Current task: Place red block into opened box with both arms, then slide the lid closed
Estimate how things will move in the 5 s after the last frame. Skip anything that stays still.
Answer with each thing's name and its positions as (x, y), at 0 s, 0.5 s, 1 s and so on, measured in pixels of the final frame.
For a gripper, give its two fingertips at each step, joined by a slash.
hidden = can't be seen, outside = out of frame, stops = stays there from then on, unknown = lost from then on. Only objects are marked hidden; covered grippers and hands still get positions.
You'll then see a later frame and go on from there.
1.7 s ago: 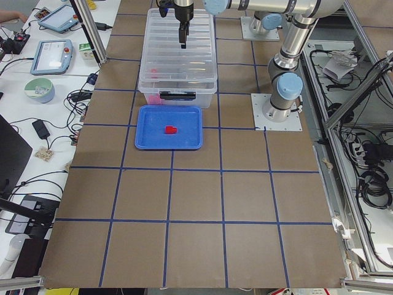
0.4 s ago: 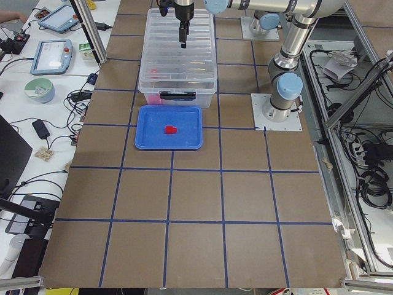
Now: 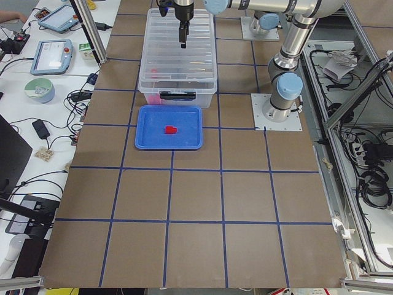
red block: (171, 130) (171, 130) (171, 130) (171, 130) (171, 130) (171, 130) (171, 130) (171, 130) (171, 130) (166, 115) (161, 99)
clear ribbed plastic lid: (179, 44) (179, 42) (179, 39) (179, 32) (180, 25) stops
robot's left gripper: (184, 48)/(186, 36) (184, 48)/(186, 36) (184, 49)/(186, 36) (180, 68)/(180, 54) (168, 100)/(169, 85) (161, 126)/(164, 111) (160, 133)/(163, 118) (165, 139)/(167, 125) (169, 137)/(171, 126) (168, 133)/(169, 128) (159, 110)/(160, 104)
robot's right gripper: (181, 8)/(181, 0) (180, 15)/(180, 7) (181, 9)/outside (183, 1)/outside outside outside outside outside outside stops

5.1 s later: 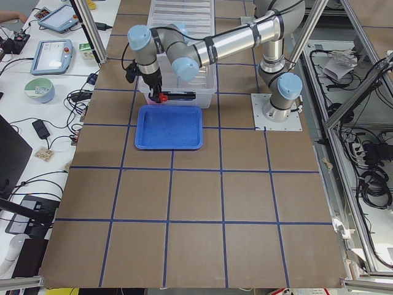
red block: (161, 98) (171, 79) (180, 68) (184, 76) (188, 84) (190, 90) (190, 91) stops
robot's left gripper: (159, 105)/(160, 100) (172, 69)/(173, 64) (178, 75)/(178, 71) (184, 85)/(184, 81) (188, 91)/(189, 87) (191, 95)/(192, 90) (191, 96)/(192, 90) (182, 85)/(183, 74) (177, 58)/(180, 47) (180, 45)/(183, 34) (182, 44)/(185, 32)

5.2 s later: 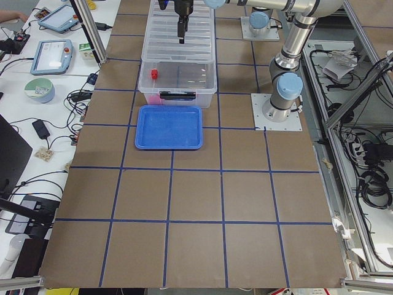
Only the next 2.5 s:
clear ribbed plastic lid: (180, 29) (179, 40) (179, 48) stops
robot's right gripper: outside (185, 8)/outside (181, 15)/(181, 7) outside outside outside

